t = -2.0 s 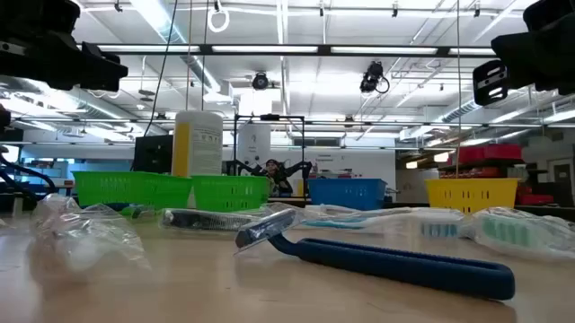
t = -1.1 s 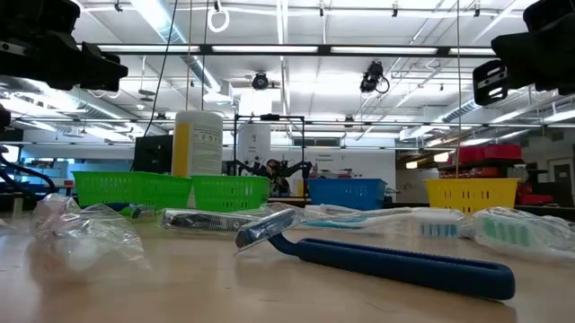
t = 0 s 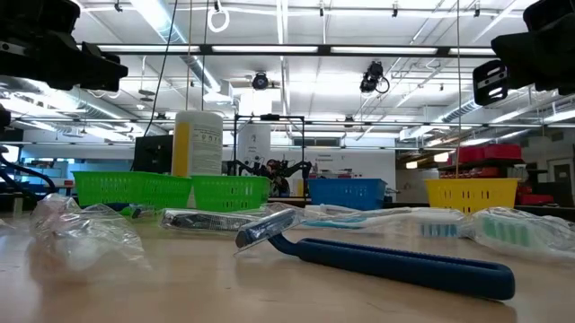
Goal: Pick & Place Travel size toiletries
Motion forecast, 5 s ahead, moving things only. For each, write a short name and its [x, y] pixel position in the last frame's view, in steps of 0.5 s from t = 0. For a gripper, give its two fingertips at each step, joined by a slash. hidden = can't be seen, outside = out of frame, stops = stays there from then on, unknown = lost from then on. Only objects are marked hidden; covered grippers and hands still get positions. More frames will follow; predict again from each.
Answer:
blue disposable razor: [113, 211] [113, 211] [113, 211] [113, 211] [113, 211] [113, 211] [113, 211] [113, 211] [113, 211] [117, 204] [123, 194]
robot's left gripper: [125, 72]/[121, 71] [125, 72]/[121, 71] [125, 72]/[121, 71] [113, 31]/[108, 30] [104, 8]/[98, 3] [145, 46]/[141, 42] [152, 65]/[143, 55] [141, 132]/[127, 121] [114, 192]/[100, 186] [106, 222]/[96, 223] [121, 201]/[117, 201]
robot's right gripper: [495, 45]/[495, 45] [495, 45]/[495, 45] [493, 45]/[493, 45] [486, 15]/[486, 15] [478, 4]/[478, 4] [451, 51]/[451, 51] outside [365, 50]/[373, 56] [348, 93]/[350, 102] [348, 100]/[350, 108] [348, 100]/[350, 109]

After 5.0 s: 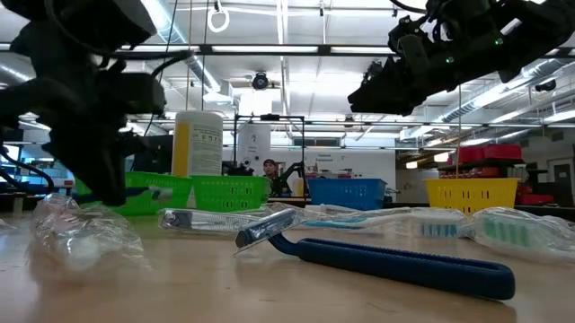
blue disposable razor: [123, 194] [148, 133] [151, 130] [145, 169] [146, 171] hidden hidden hidden hidden hidden hidden
green plastic basket: [132, 193] [132, 193] [132, 193] [126, 193] [117, 192] stops
robot's left gripper: [121, 201]/[117, 201] [168, 125]/[167, 124] [155, 133]/[155, 133] [149, 176]/[151, 177] [150, 164]/[152, 164] [122, 184]/[124, 184] [130, 189]/[137, 189] [171, 149]/[176, 148] [178, 119]/[180, 118] [157, 93]/[153, 86] [81, 146]/[79, 135]
robot's right gripper: [348, 100]/[350, 109] [348, 101]/[350, 109] [348, 101]/[351, 109] [348, 101]/[350, 109] [348, 101]/[350, 108] [348, 100]/[350, 108] [348, 99]/[350, 107] [346, 96]/[349, 103] [331, 77]/[329, 91] [280, 100]/[281, 111] [282, 113]/[283, 122]

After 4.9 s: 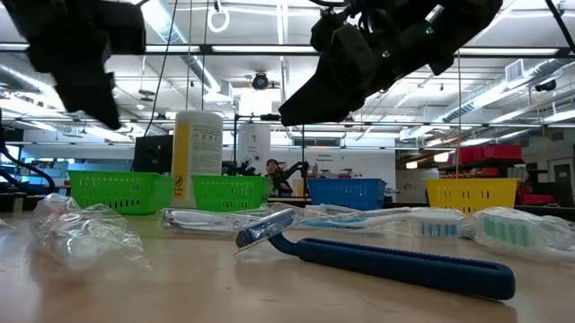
wrapped blue and white toothbrush: hidden hidden hidden [2, 221] [6, 219] [106, 163] [192, 148] [236, 162] [233, 186] stops
robot's left gripper: [107, 132]/[106, 121] outside outside outside outside [140, 138]/[140, 138] [243, 111]/[243, 111] [244, 160]/[244, 160] [240, 180]/[243, 179] [228, 139]/[234, 137] [193, 87]/[195, 79]

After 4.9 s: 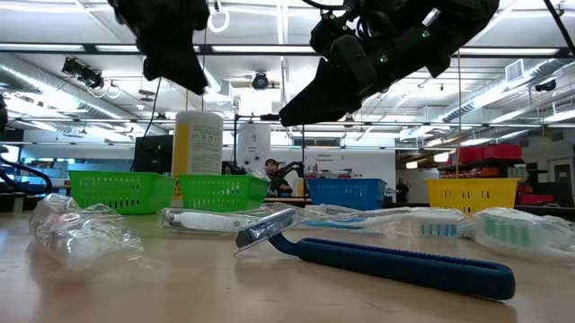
wrapped white comb: [340, 214] [340, 214] [340, 214] [340, 214] [340, 214] [340, 214] [337, 205] [338, 185] [347, 141] [342, 167] hidden
robot's left gripper: [201, 91]/[204, 84] [177, 86]/[179, 80] [177, 88]/[180, 85] [181, 86]/[184, 83] stops
robot's right gripper: [282, 115]/[282, 122] [310, 152]/[309, 157] [336, 145]/[332, 151] [344, 186]/[340, 185] [334, 218]/[332, 213] [334, 220]/[333, 216] [332, 218]/[331, 215] [321, 179]/[320, 179] [341, 148]/[343, 145] [335, 175]/[336, 172] [333, 190]/[335, 187]

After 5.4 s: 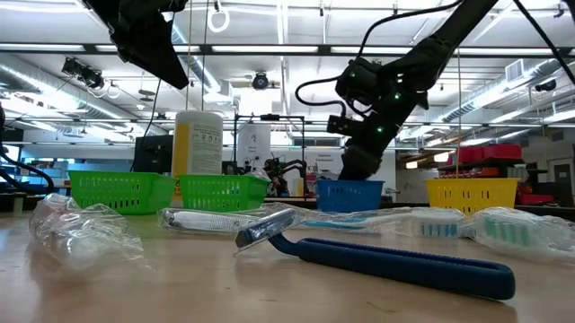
robot's right gripper: [334, 195]/[336, 189] [328, 190]/[329, 183] [321, 178]/[321, 172] [330, 110]/[329, 112] [355, 94]/[348, 106] [362, 91]/[354, 104] [491, 141]/[474, 153] [545, 216]/[522, 216] [543, 237]/[528, 235] [508, 219]/[503, 219] [434, 149]/[434, 148]

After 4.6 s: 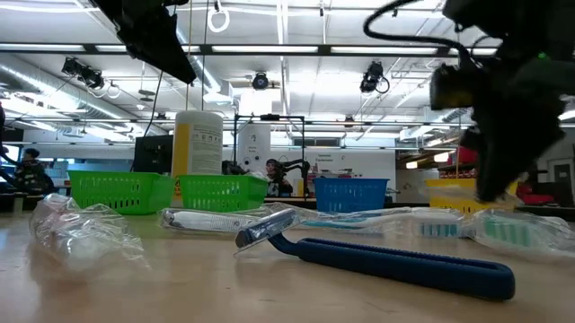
robot's left gripper: [191, 81]/[194, 78] [191, 81]/[193, 79] [191, 81]/[193, 79] [191, 81]/[194, 78] [191, 81]/[193, 79] [188, 83]/[190, 80] [183, 89]/[183, 83] [170, 111]/[163, 103] [175, 110]/[168, 102] [200, 92]/[194, 82] [218, 75]/[213, 64]
robot's right gripper: [483, 198]/[480, 199] [444, 156]/[444, 155] [470, 193]/[471, 190] [463, 194]/[465, 190] [432, 179]/[436, 177] [390, 144]/[391, 148] [363, 112]/[364, 119] [362, 118]/[363, 125] [360, 115]/[361, 122] [367, 105]/[364, 115] [360, 70]/[352, 85]

